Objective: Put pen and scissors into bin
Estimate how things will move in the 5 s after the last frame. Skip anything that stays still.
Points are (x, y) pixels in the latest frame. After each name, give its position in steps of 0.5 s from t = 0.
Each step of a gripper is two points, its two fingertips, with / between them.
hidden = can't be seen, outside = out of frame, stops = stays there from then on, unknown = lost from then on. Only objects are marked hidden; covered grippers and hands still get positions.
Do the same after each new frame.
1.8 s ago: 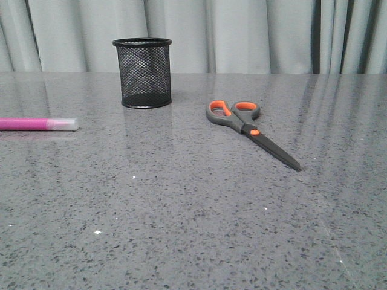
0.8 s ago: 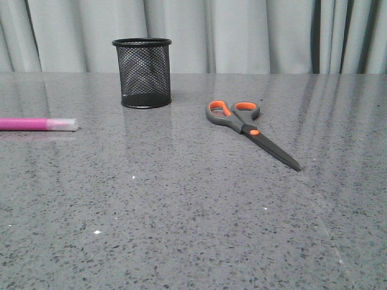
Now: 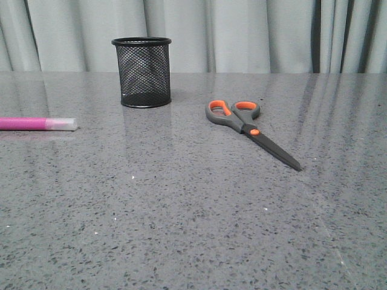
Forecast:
pink pen with clear cap: (35, 124) (35, 124) (35, 124) (35, 124) (35, 124) (35, 124) (35, 124) (35, 124) (35, 124) (36, 124) (35, 102)
robot's left gripper: outside outside outside outside outside (11, 58)/(4, 70) (20, 99)/(9, 113) (26, 103)/(16, 117) (28, 107)/(18, 121) (26, 119)/(21, 125) (23, 119)/(21, 122)

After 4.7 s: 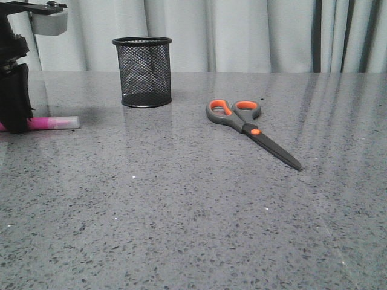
pink pen with clear cap: (37, 124) (34, 86) (42, 5) hidden (133, 3) (140, 7) (145, 14) (146, 18) (146, 40) (146, 63) (145, 63)
robot's left gripper: (25, 121)/(22, 124) (27, 86)/(26, 88) outside outside outside outside (144, 7)/(146, 6) (145, 12)/(147, 11) (125, 9)/(130, 7) (116, 6)/(122, 2) outside

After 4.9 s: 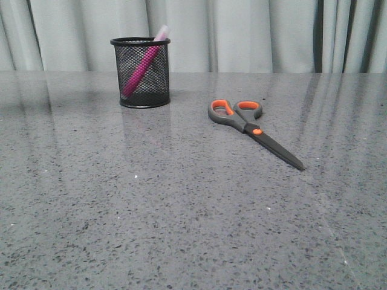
grey and orange scissors: (250, 129) (250, 129) (250, 129) (250, 129) (250, 129) (250, 129) (250, 129) (250, 129) (252, 128) (255, 128) (259, 127)
robot's right gripper: outside (378, 7)/outside (285, 38)/(307, 45) (256, 70)/(277, 75) (256, 69)/(279, 69) (248, 78)/(271, 76) (237, 112)/(262, 109) (225, 120)/(257, 116) (232, 122)/(256, 117) (236, 123)/(259, 118) (243, 122)/(256, 119)

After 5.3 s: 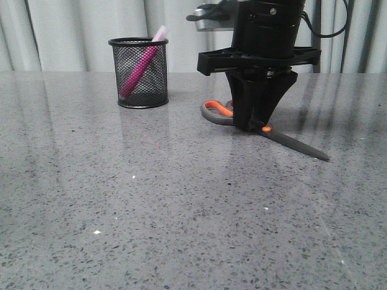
grey and orange scissors: (259, 127) (215, 21) (169, 5) (159, 4) (150, 4) (145, 5) (144, 7) (144, 14) (144, 24) (143, 32) (143, 36)
robot's right gripper: (243, 121)/(256, 118) (201, 10)/(215, 12) outside outside outside outside outside outside (137, 1)/(151, 3) (137, 14)/(150, 15) (137, 16)/(150, 17)

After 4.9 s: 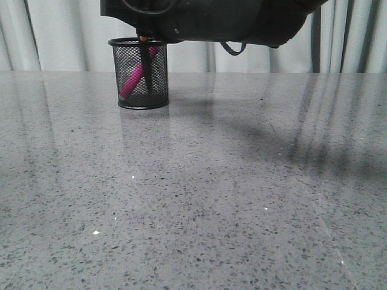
grey and orange scissors: (143, 36) (144, 37) (136, 43) (128, 48) stops
robot's right gripper: (137, 16)/(150, 17) (134, 17)/(152, 18) (131, 9)/(156, 11) outside outside outside outside stops

